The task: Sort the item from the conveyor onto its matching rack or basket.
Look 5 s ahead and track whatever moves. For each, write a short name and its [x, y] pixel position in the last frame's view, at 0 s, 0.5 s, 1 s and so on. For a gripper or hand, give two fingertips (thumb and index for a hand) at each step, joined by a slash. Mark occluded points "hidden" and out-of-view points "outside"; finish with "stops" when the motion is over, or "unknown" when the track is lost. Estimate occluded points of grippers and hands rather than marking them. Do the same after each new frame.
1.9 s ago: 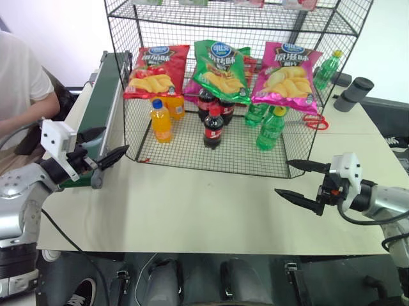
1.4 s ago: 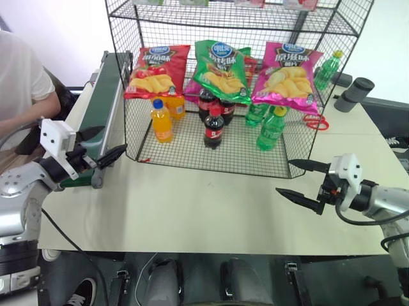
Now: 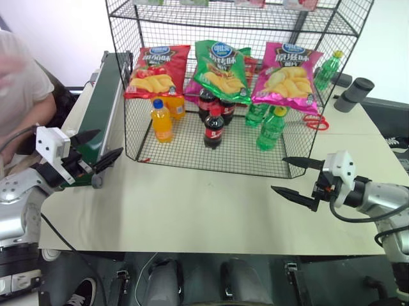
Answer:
green chip bag: [221, 72] [221, 72] [203, 65] [149, 44] [95, 24] [103, 39] [109, 64] [108, 77] [106, 88] [100, 101] [94, 116]
left gripper: [100, 130]/[123, 148] [103, 133]/[126, 152] [106, 135]/[128, 153] [108, 135]/[130, 154] [110, 136]/[132, 155] [110, 137]/[132, 156] [111, 139]/[132, 158] [105, 139]/[128, 158] [84, 159]/[109, 182] [56, 169]/[78, 194] [40, 167]/[62, 192]
right gripper: [282, 159]/[270, 186] [281, 159]/[269, 187] [278, 160]/[267, 188] [276, 158]/[266, 186] [275, 157]/[265, 185] [273, 156]/[262, 185] [271, 157]/[260, 185] [261, 156]/[251, 184] [229, 155]/[221, 184] [209, 161]/[206, 192] [205, 171]/[204, 202]
hand on the left: [15, 78]/[27, 62] [155, 63]/[164, 51] [188, 51]/[193, 43] [135, 32]/[137, 23] [81, 14]/[80, 4] [102, 39]/[110, 34] [122, 63]/[131, 56] outside outside outside outside

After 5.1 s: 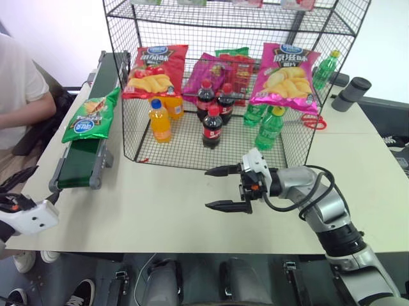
green chip bag: [93, 119] [86, 135] [82, 151] [79, 168] [103, 171] [144, 175] [178, 168] [187, 168] [188, 169] [206, 152] [227, 73]
left gripper: [38, 166]/[60, 191] [49, 170]/[68, 194] [59, 170]/[71, 189] [70, 173]/[74, 184] [96, 180]/[98, 183] [132, 182]/[135, 185] [161, 171]/[163, 173] [169, 168]/[171, 170] [168, 168]/[171, 170] [148, 150]/[156, 165] [141, 136]/[156, 151]
right gripper: [204, 173]/[204, 205] [204, 170]/[203, 201] [204, 169]/[203, 201] [204, 168]/[203, 200] [213, 170]/[212, 201] [228, 173]/[229, 201] [240, 163]/[248, 186] [235, 168]/[234, 198] [221, 184]/[219, 188] [230, 171]/[228, 173] [241, 90]/[240, 94]

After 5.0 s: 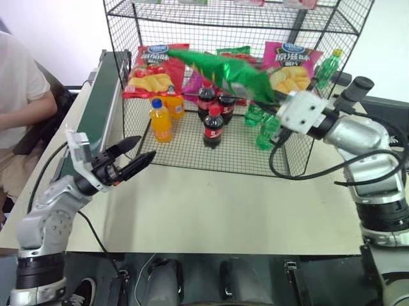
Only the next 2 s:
green chip bag: [227, 73] [225, 62] [233, 56] [218, 64] [213, 66]
left gripper: [141, 136]/[156, 151] [144, 139]/[162, 154] [143, 141]/[162, 156] stops
right gripper: [241, 90]/[240, 94] [245, 71]/[243, 76] [246, 70]/[244, 74] [240, 59]/[227, 75] [220, 64]/[201, 87]

